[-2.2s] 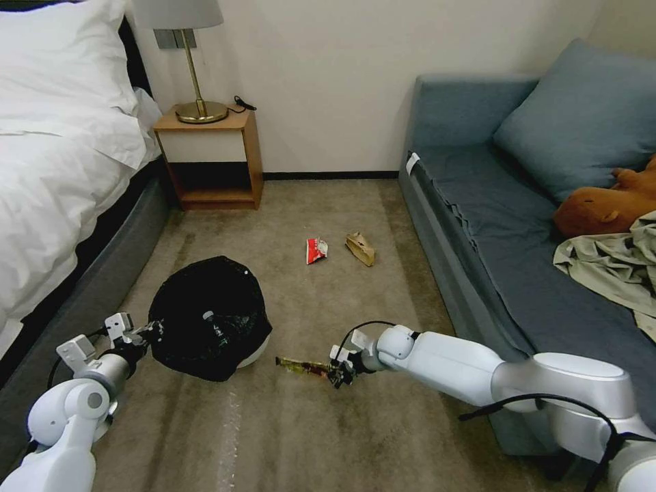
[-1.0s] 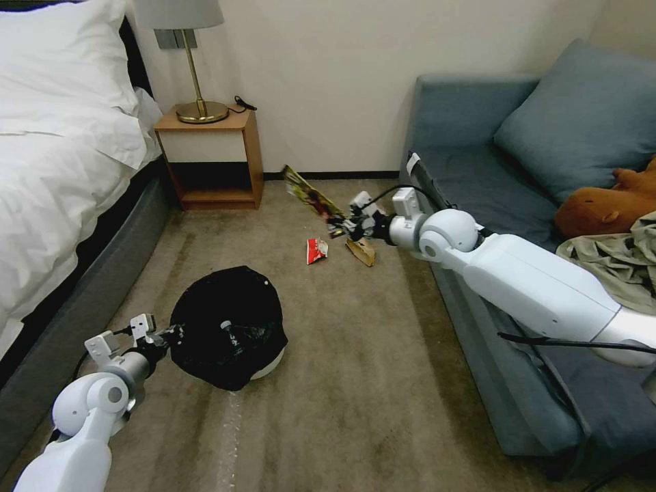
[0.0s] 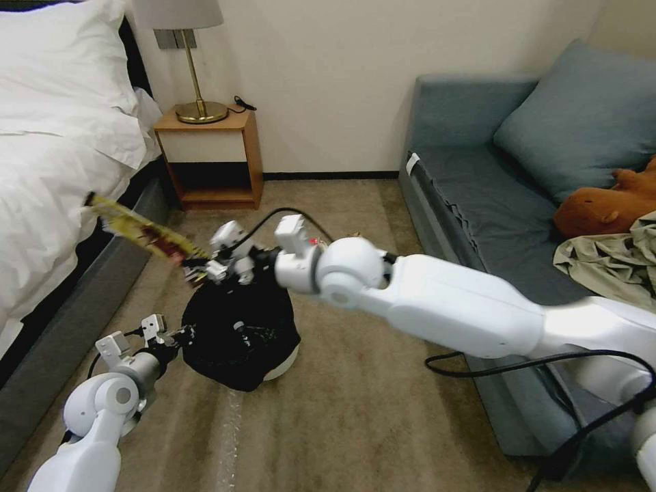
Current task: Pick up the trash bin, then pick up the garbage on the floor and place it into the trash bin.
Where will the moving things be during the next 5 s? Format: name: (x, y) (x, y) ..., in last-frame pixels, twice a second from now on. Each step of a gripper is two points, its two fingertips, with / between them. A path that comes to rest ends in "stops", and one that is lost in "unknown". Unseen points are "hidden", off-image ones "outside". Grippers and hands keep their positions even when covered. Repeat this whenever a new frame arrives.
trash bin with black liner: (241, 329) (243, 324) (244, 320) (239, 320) (234, 320) (228, 317) (222, 314) (219, 309) stops
long yellow-green snack wrapper: (150, 237) (162, 262) (178, 287) (208, 310) (238, 333) (230, 332) (222, 330) (219, 326) stops
robot's left gripper: (197, 323)/(199, 322) (197, 318)/(198, 317) (199, 314)/(200, 314) (196, 314)/(197, 313) (189, 316)/(190, 316) (185, 312)/(186, 311) (176, 310)/(178, 309) (173, 306)/(175, 305) stops
robot's right gripper: (184, 267)/(184, 267) (185, 296)/(185, 296) (211, 297)/(205, 306) (226, 287)/(209, 314) (257, 215)/(229, 245) (324, 181)/(287, 208) (379, 196)/(337, 218) (435, 228)/(388, 244) (438, 250)/(389, 263) (435, 255)/(387, 269) (429, 258)/(382, 272)

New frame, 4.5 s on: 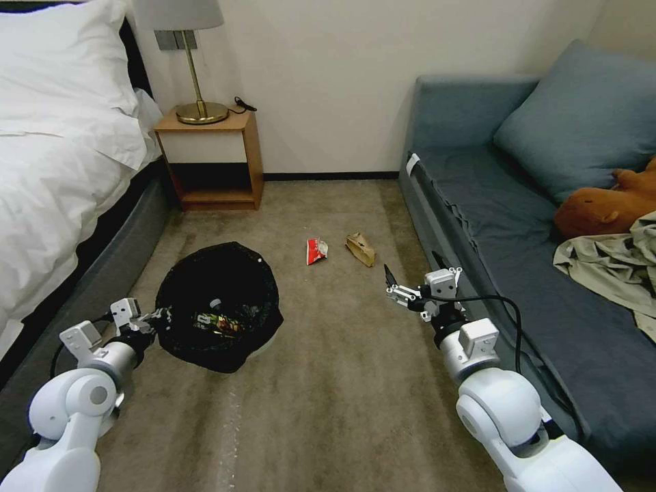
crumpled brown paper bag: (360, 249) (360, 249) (360, 250) (360, 256) (360, 263) (362, 271) (364, 284) (366, 298) (368, 313) (372, 333) (376, 354)
red and white packet: (316, 250) (316, 250) (316, 251) (315, 258) (315, 264) (314, 271) (313, 284) (313, 299) (313, 314) (313, 334) (313, 354)
robot's right gripper: (435, 255)/(387, 269) (429, 258)/(382, 272) (428, 262)/(381, 278) (426, 266)/(379, 281) (423, 269)/(377, 285) (420, 269)/(374, 286) (416, 269)/(371, 286) stops

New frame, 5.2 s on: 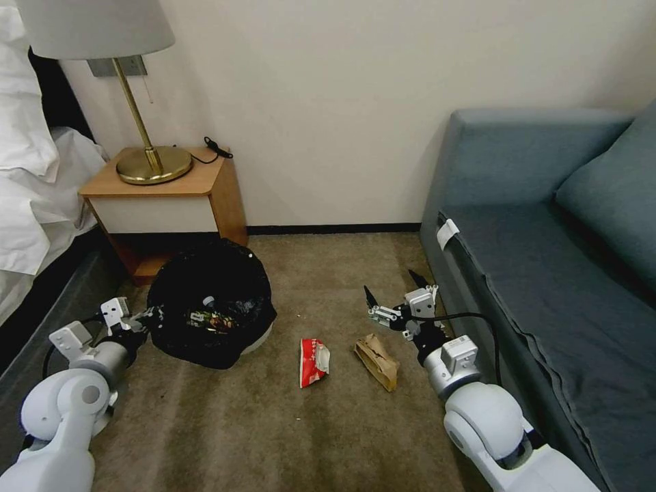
trash bin with black liner: (211, 303) (207, 306) (217, 309) (217, 306) (220, 306) (220, 304) (218, 302) (217, 301) (219, 302) (222, 308) (226, 313)
long yellow-green snack wrapper: (212, 321) (208, 325) (218, 326) (218, 323) (221, 323) (221, 320) (219, 319) (218, 318) (220, 320) (223, 324) (227, 329)
crumpled brown paper bag: (377, 361) (377, 361) (377, 361) (377, 361) (377, 361) (377, 361) (377, 360) (378, 359) (379, 342) (380, 303) (382, 264)
robot's left gripper: (164, 303)/(166, 302) (161, 305)/(163, 304) (172, 306)/(173, 305) (171, 303)/(172, 302) (174, 304)/(176, 303) (173, 301)/(175, 300) (172, 300)/(173, 299) (172, 298)/(174, 297) (171, 298)/(173, 298) (174, 299)/(175, 298) (179, 305)/(180, 304)
robot's right gripper: (412, 273)/(367, 290) (394, 275)/(354, 292) (368, 298)/(337, 317) (371, 318)/(346, 339) (384, 333)/(364, 356) (399, 344)/(380, 365) (397, 350)/(379, 372) (398, 349)/(380, 371) (390, 354)/(381, 366) (395, 354)/(395, 354) (397, 298)/(397, 298)

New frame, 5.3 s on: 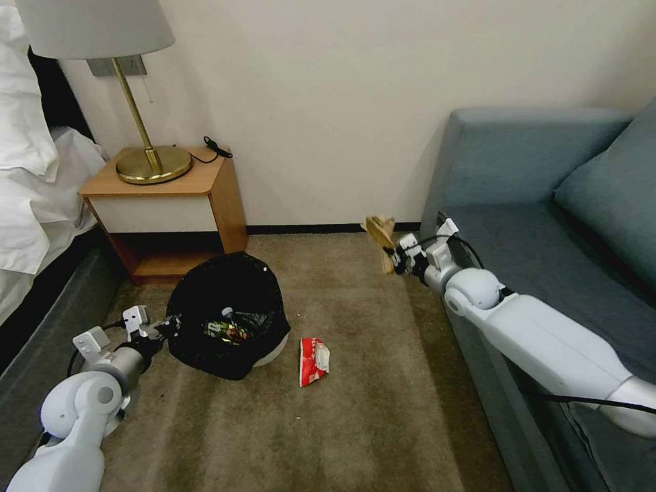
trash bin with black liner: (228, 316) (234, 319) (241, 322) (248, 324) (250, 323) (252, 322) (253, 322) (248, 319) (229, 308) (216, 309) (208, 312)
long yellow-green snack wrapper: (229, 332) (234, 335) (241, 338) (249, 339) (251, 338) (253, 338) (254, 338) (249, 336) (230, 325) (218, 328) (210, 330)
crumpled brown paper bag: (382, 241) (325, 208) (267, 191) (219, 233) (217, 263) (216, 293) (238, 311) (265, 317) (247, 309) (234, 310) (227, 312)
robot's left gripper: (183, 310)/(184, 309) (187, 314)/(188, 314) (198, 314)/(199, 314) (209, 317)/(210, 316) (212, 316)/(213, 316) (212, 315)/(214, 315) (211, 314)/(213, 313) (207, 312)/(208, 312) (179, 302)/(180, 301) (170, 305)/(172, 305) (162, 309)/(163, 309)
robot's right gripper: (389, 256)/(389, 256) (358, 203)/(358, 204) (269, 207)/(269, 207) (224, 253)/(224, 254) (213, 306)/(213, 306) (226, 312)/(225, 315) (244, 296)/(229, 321) (258, 272)/(230, 313) (295, 213)/(262, 246) (339, 236)/(307, 260) (334, 282)/(307, 305)

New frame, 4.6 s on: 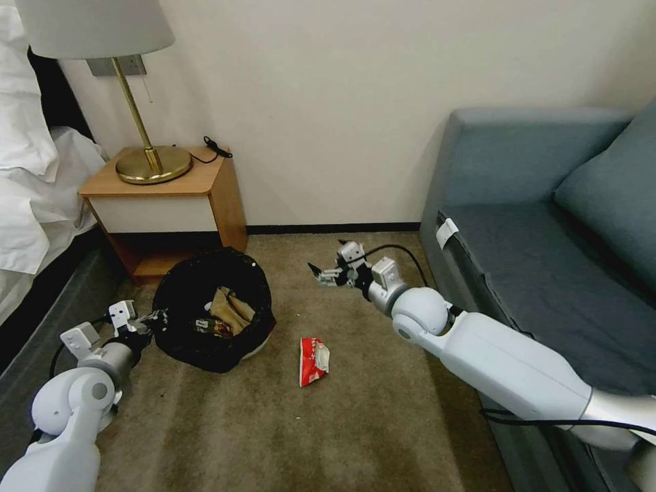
red and white packet: (314, 361) (314, 361) (314, 361) (314, 361) (314, 361) (314, 361) (314, 360) (318, 361) (327, 351) (350, 312) (374, 252)
robot's right gripper: (343, 244)/(312, 267) (329, 289)/(304, 313) (330, 322)/(304, 342) (338, 333)/(312, 349) (334, 337)/(308, 353) (332, 347)/(307, 363) (335, 345)/(312, 361) (327, 350)/(316, 358) (327, 347)/(327, 347) (347, 309)/(347, 309) (390, 241)/(389, 241)

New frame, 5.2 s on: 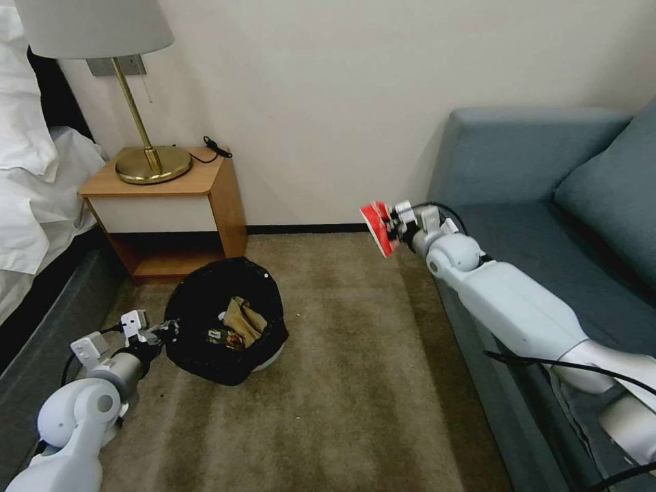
trash bin with black liner: (227, 321) (236, 328) (239, 329) (240, 328) (241, 328) (242, 327) (240, 325) (239, 325) (238, 326) (237, 330) (236, 338)
long yellow-green snack wrapper: (227, 339) (235, 345) (238, 346) (239, 346) (241, 346) (242, 345) hidden hidden hidden hidden hidden
crumpled brown paper bag: (244, 321) (252, 328) (255, 329) (256, 328) (257, 328) (258, 327) (257, 325) (256, 325) (255, 325) (254, 329) (251, 338)
red and white packet: (381, 225) (332, 188) (261, 203) (234, 240) (218, 280) (207, 314) (222, 331) (234, 344) (233, 345) (232, 349) (231, 356)
robot's left gripper: (184, 317)/(185, 317) (193, 322)/(194, 322) (196, 323)/(197, 322) (194, 322)/(196, 321) (197, 321)/(199, 321) (199, 320)/(201, 319) (199, 319)/(200, 318) (196, 320)/(197, 320) (193, 320)/(194, 319) (195, 323)/(197, 323) (193, 336)/(194, 335)
robot's right gripper: (382, 211)/(382, 211) (339, 175)/(339, 175) (261, 194)/(261, 194) (220, 254)/(220, 254) (199, 292)/(199, 292) (215, 308)/(215, 308) (231, 302)/(220, 317) (255, 242)/(224, 277) (342, 214)/(304, 236) (397, 220)/(354, 237) (410, 223)/(364, 241)

